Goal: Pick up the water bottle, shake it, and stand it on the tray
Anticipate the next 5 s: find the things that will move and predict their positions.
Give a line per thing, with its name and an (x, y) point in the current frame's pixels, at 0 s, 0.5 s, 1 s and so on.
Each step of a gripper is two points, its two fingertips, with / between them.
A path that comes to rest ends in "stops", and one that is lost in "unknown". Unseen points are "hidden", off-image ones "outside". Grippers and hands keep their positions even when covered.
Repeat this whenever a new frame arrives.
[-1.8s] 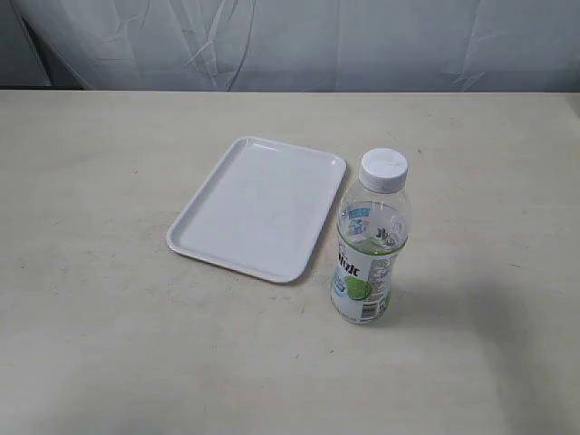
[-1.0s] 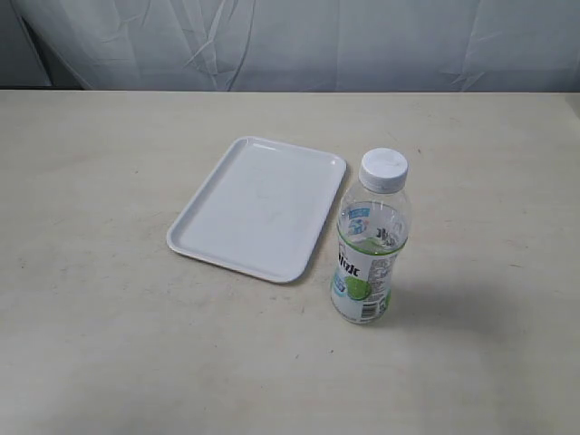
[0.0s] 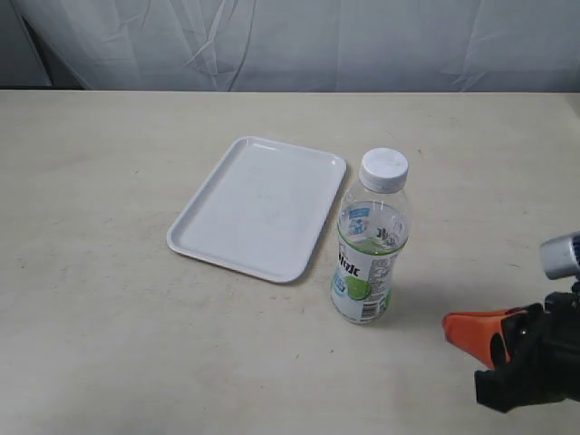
clear water bottle with white cap: (371, 239) (371, 239) (371, 239) (371, 239) (371, 239) (371, 239) (371, 239) (371, 239) (373, 235) (376, 227) (379, 181)
robot's right gripper: (446, 328)/(446, 328) (417, 339)/(433, 328) (392, 318)/(441, 283) (378, 292)/(433, 262) (373, 302)/(421, 259) (362, 287)/(406, 244) (349, 266)/(390, 229) (347, 264)/(388, 226) (350, 253)/(380, 224) (347, 254)/(377, 225) (368, 197)/(408, 169)

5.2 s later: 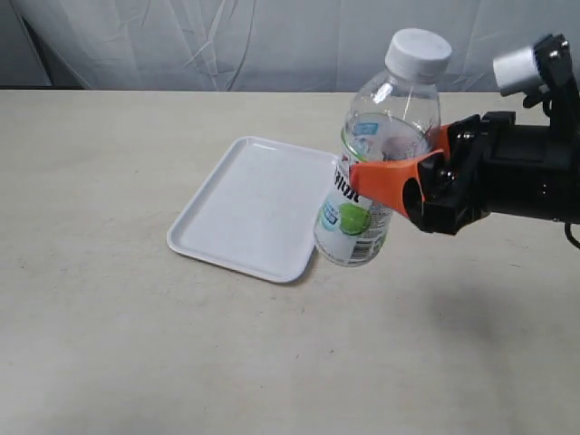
clear water bottle with white cap: (380, 152) (374, 135) (337, 127) (317, 120) (302, 118) (284, 104) (285, 109) (283, 176) (257, 79) (251, 123) (242, 110)
robot's right gripper: (356, 172)/(393, 143) (341, 144)/(386, 124) (292, 147)/(346, 120) (277, 133)/(336, 108) (263, 131)/(325, 106) (247, 117)/(313, 90) (245, 111)/(310, 86) (227, 22)/outside (224, 155)/(284, 121) (208, 115)/(274, 79) (206, 128)/(268, 92)

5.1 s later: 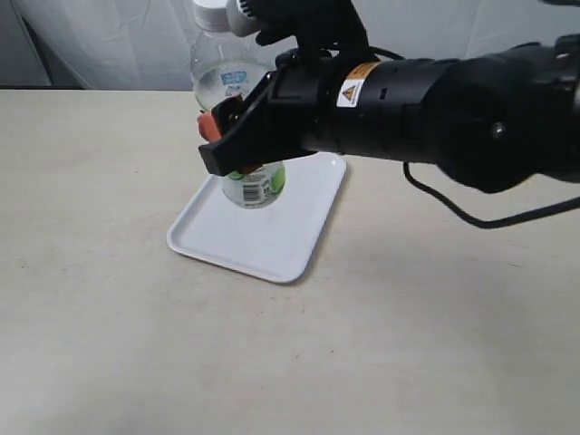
clear water bottle with white cap: (240, 105) (266, 137) (266, 143) (266, 150) (269, 148) (271, 151) (265, 153) stops
robot's right gripper: (203, 125)/(264, 90) (237, 152)/(287, 128) (238, 156)/(288, 137) (239, 161)/(288, 142) (236, 167)/(293, 145) (236, 191)/(294, 164) (238, 201)/(297, 172) (263, 212)/(315, 189) (379, 205)/(379, 204) (534, 146)/(534, 145) outside

